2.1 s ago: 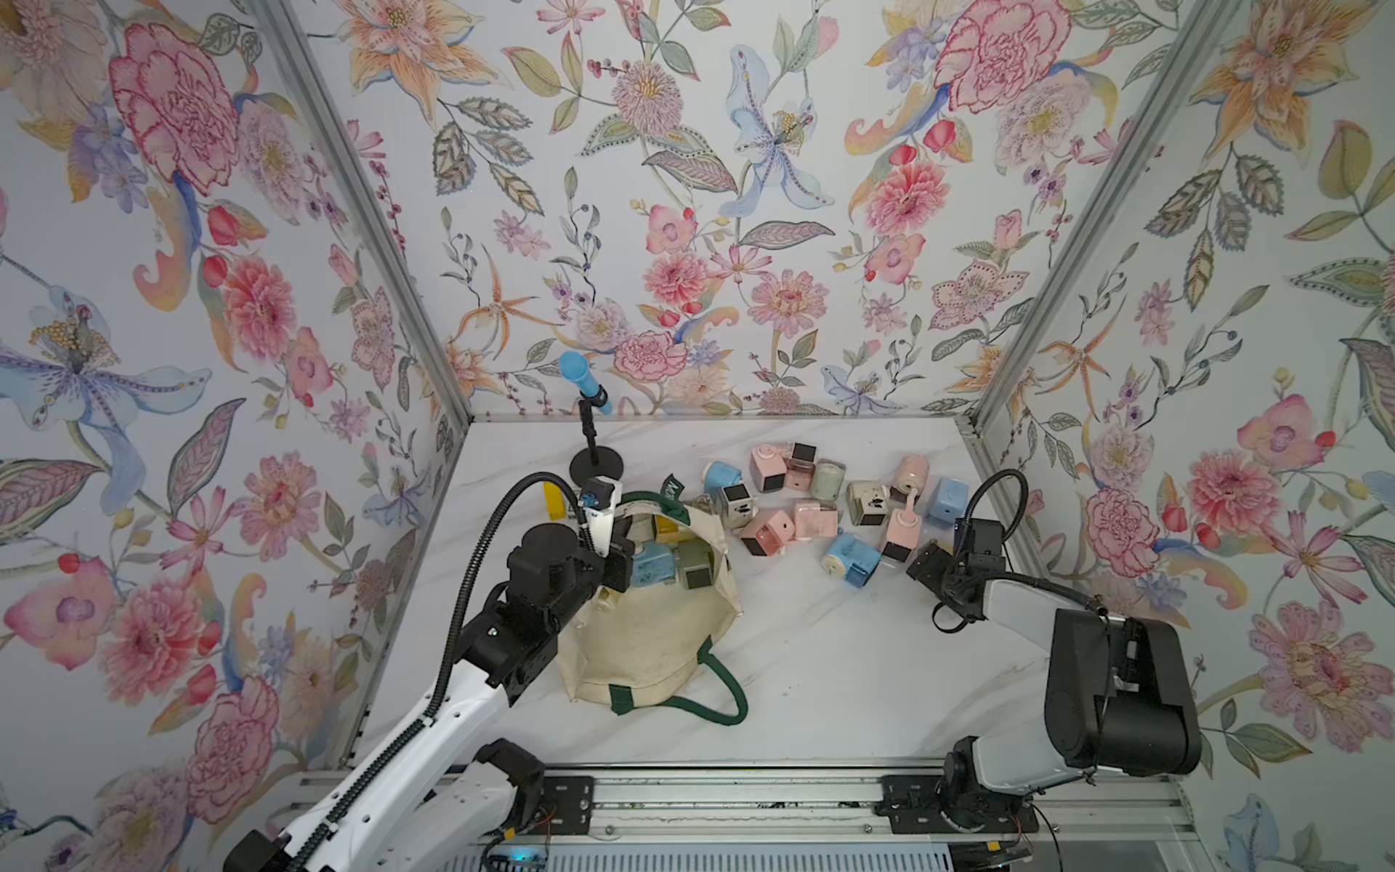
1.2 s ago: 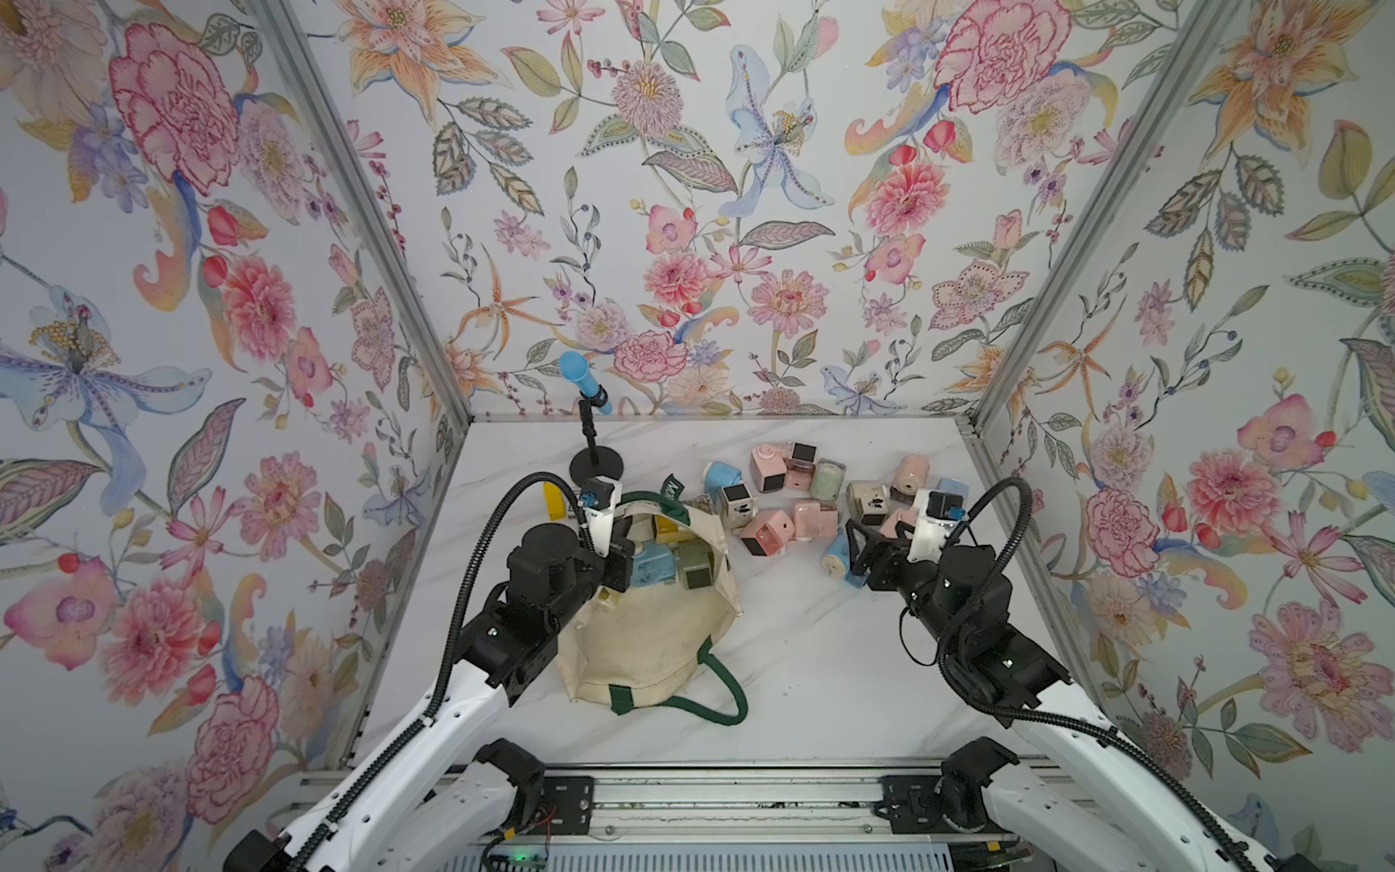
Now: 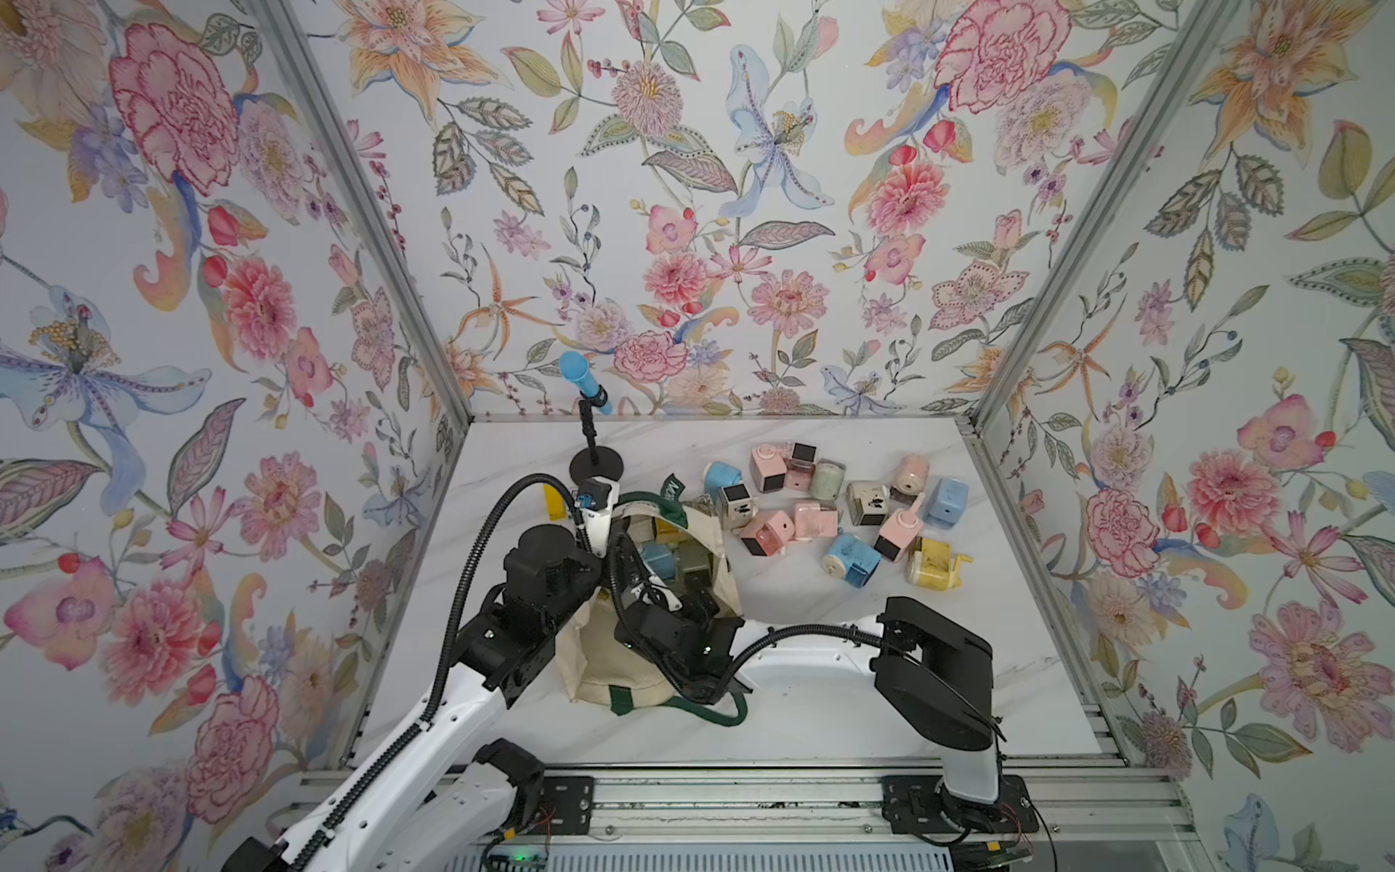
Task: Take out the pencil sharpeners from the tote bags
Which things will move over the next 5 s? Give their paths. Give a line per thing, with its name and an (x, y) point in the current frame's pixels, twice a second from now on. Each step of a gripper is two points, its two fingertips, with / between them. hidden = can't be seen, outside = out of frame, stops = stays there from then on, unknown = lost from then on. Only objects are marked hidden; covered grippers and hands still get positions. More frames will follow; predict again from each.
green pencil sharpener: (693, 562) (693, 562) (693, 562) hidden hidden hidden (643, 610) (650, 622) (732, 583) (778, 561) (775, 573)
blue pencil sharpener: (652, 565) (650, 564) (647, 563) (643, 565) (640, 569) (636, 578) (628, 586) stops
yellow pencil sharpener: (669, 530) (668, 530) (666, 529) (660, 526) (661, 529) (667, 538) (671, 560) stops
robot's right gripper: (644, 609)/(686, 580) (669, 587)/(717, 562) (669, 572)/(711, 555) (678, 563)/(707, 553) (680, 572)/(708, 560) (674, 595)/(702, 578) (644, 627)/(667, 600) (648, 642)/(668, 611) (726, 618)/(746, 584) (804, 563)/(832, 559) (766, 583)/(794, 578)

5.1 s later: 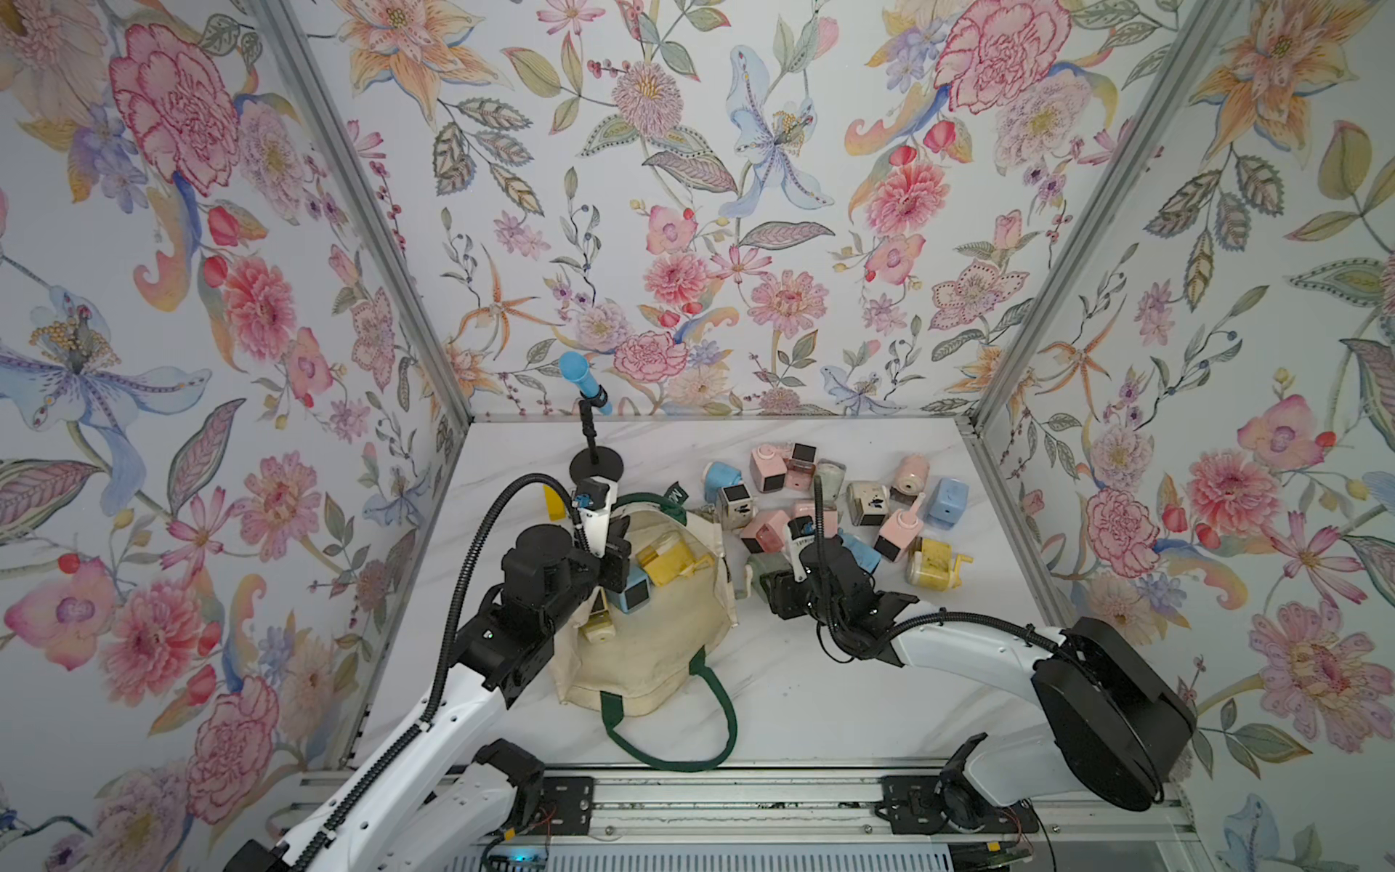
yellow pencil sharpener: (595, 619) (595, 619) (595, 619) (595, 619) (595, 619) (595, 619) (595, 619) (595, 619) (599, 619) (630, 632) (671, 637)
robot's right gripper: (762, 579)/(790, 573) (747, 580)/(775, 572) (732, 584)/(779, 567) (779, 551)/(830, 540) (724, 616)/(761, 582) (623, 667)/(656, 633) (579, 648)/(612, 622) (580, 627)/(614, 605) (586, 616)/(607, 602) (609, 644)/(628, 626) (650, 664)/(668, 641)

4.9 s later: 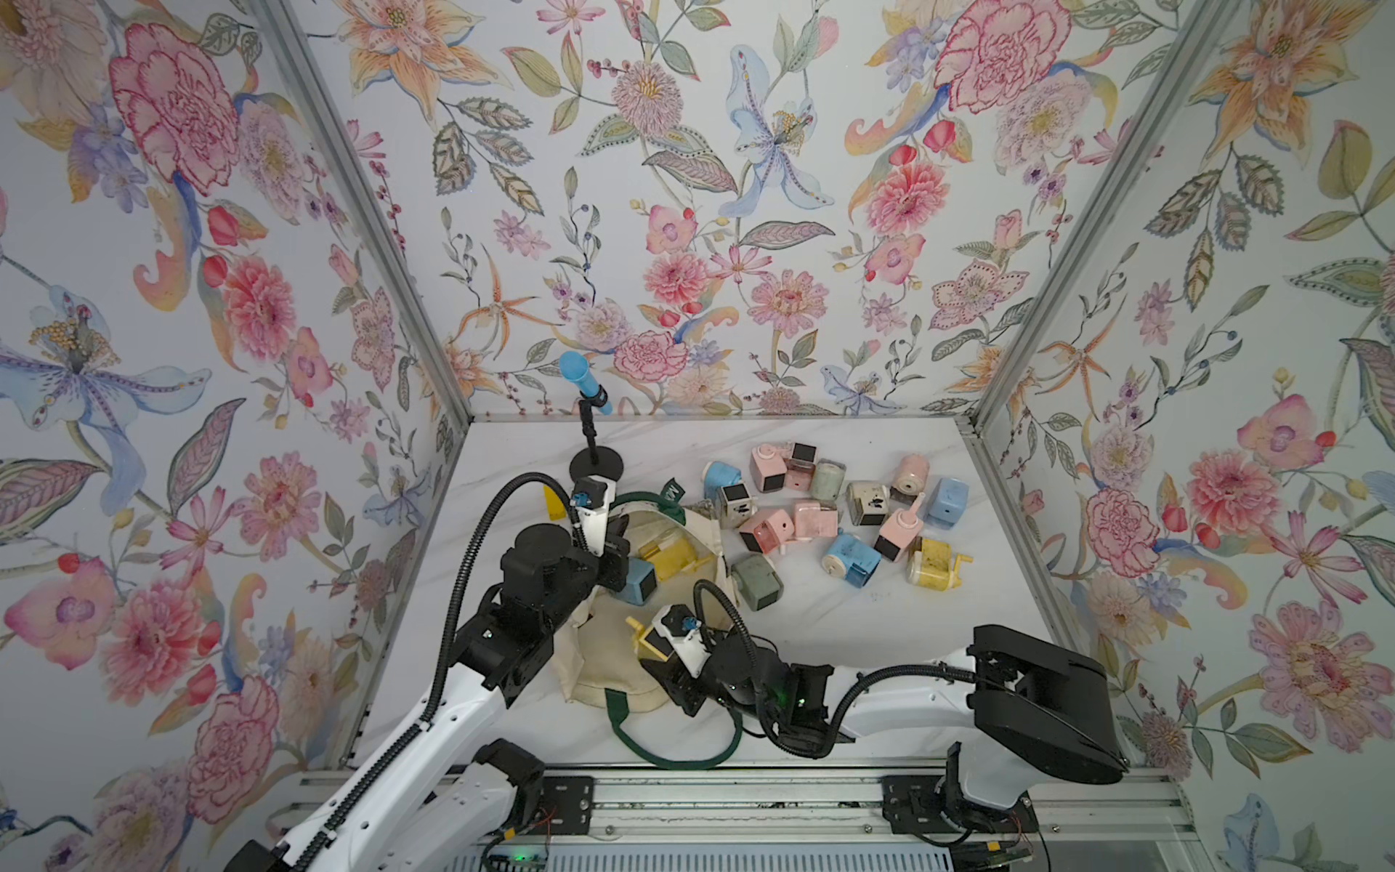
yellow pencil sharpener: (656, 643) (770, 595) (830, 581) (818, 580) (804, 579) stops
robot's right gripper: (641, 663)/(659, 639) (719, 634)/(739, 613) (823, 583)/(846, 581) (795, 581)/(817, 581) (774, 576)/(808, 577) (781, 564)/(822, 567) (784, 578)/(830, 582) (769, 583)/(816, 581) (752, 582)/(800, 569) (652, 645)/(697, 607) (608, 633)/(652, 601)

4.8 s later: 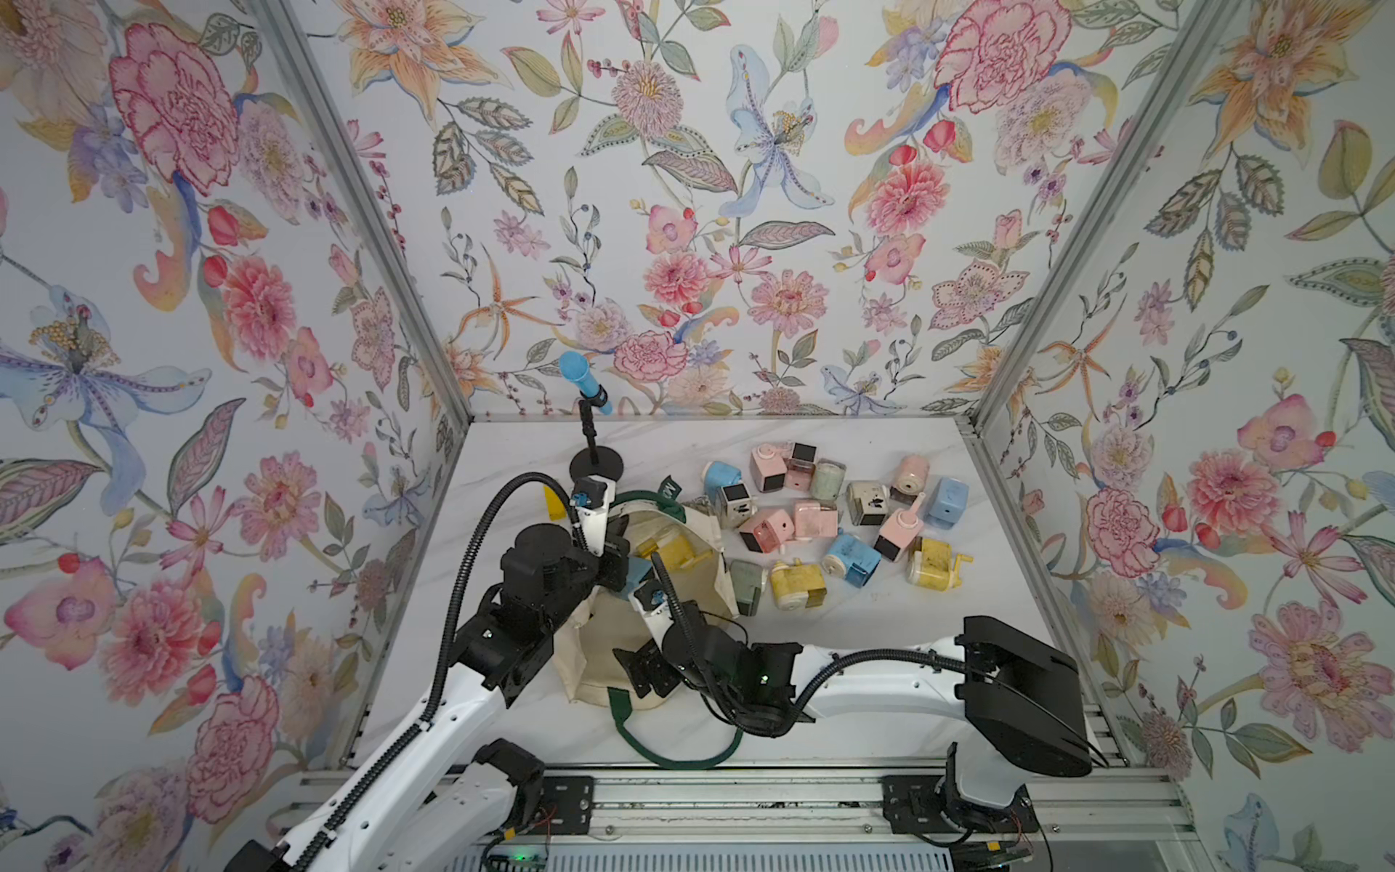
blue pencil sharpener: (632, 578) (632, 578) (629, 581) (624, 589) (620, 593) (629, 610) (667, 607) (763, 582) (847, 577) stops
yellow pencil sharpener: (671, 554) (671, 554) (666, 552) (665, 552) (665, 552) (663, 552) (663, 552) (656, 545) (645, 536) stops
robot's right gripper: (616, 651)/(661, 613) (614, 619)/(661, 592) (608, 603)/(652, 581) (596, 613)/(628, 587) (594, 606)/(622, 583) (612, 629)/(633, 607) (634, 650)/(652, 619) (747, 564)/(774, 550) (835, 570)/(865, 573) (826, 586)/(855, 590) (815, 581)/(859, 586)

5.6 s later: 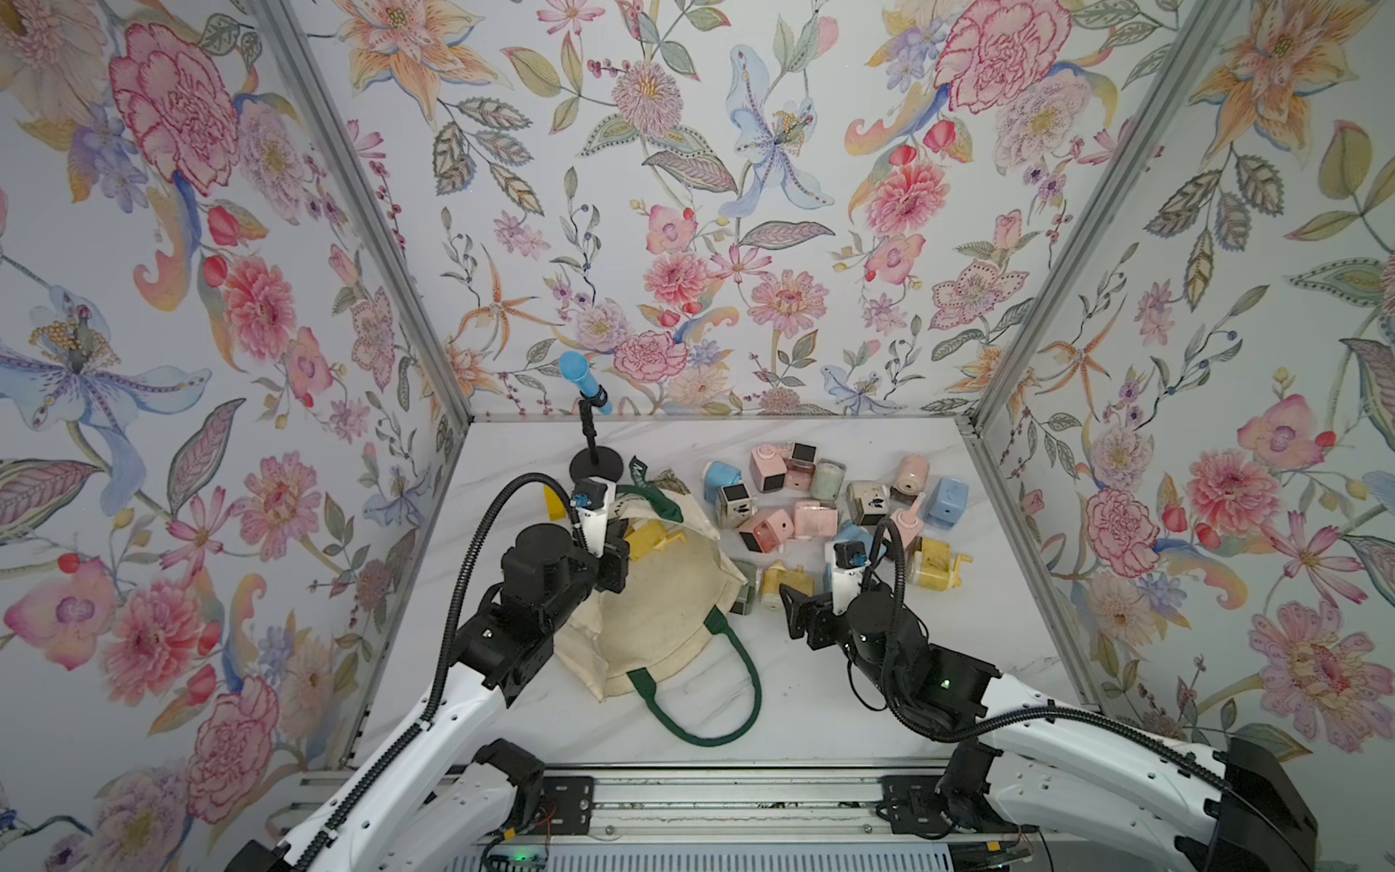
yellow pencil sharpener: (645, 536) (645, 536) (645, 536) (645, 536) hidden hidden hidden (648, 589) (652, 619) (756, 589) (929, 582)
robot's right gripper: (783, 587)/(830, 576) (684, 655)/(725, 616) (628, 617)/(671, 580) (611, 580)/(656, 548) (608, 551)/(653, 522) (600, 555)/(634, 529) (608, 569)/(642, 541) (637, 595)/(669, 563) (617, 636)/(643, 588) (740, 588)/(782, 556) (895, 589)/(942, 608)

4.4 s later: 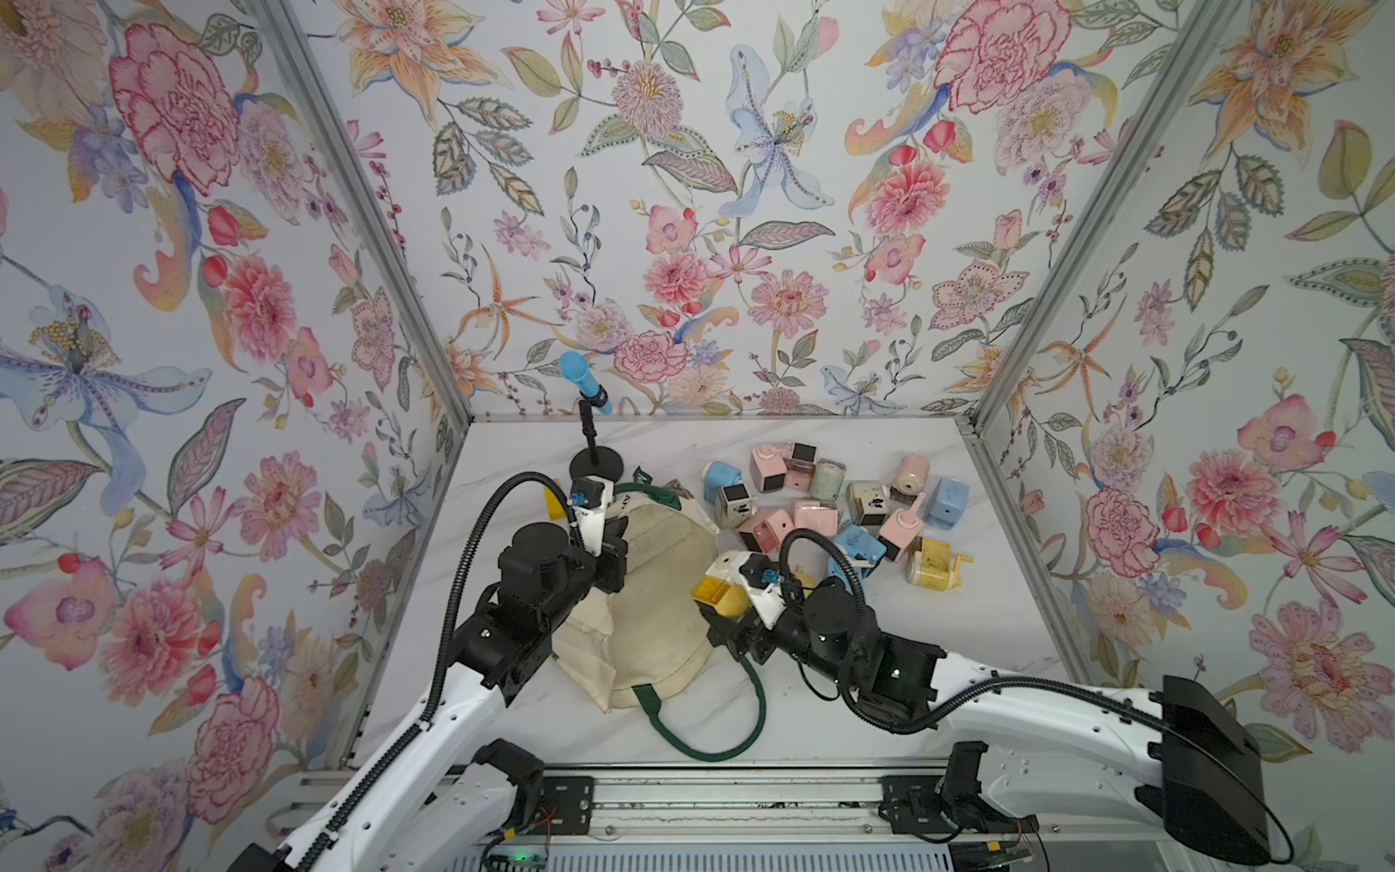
yellow pencil sharpener: (721, 591) (894, 584) hidden hidden hidden (896, 610) stops
robot's right gripper: (702, 609)/(739, 567) (880, 581)/(928, 594) (886, 613)/(932, 633) (868, 595)/(920, 616) (845, 584)/(897, 591) (716, 657)/(749, 619) (635, 637)/(662, 601) (594, 649)/(622, 600) (576, 635)/(605, 587) (583, 607)/(614, 567) (566, 609)/(586, 571)

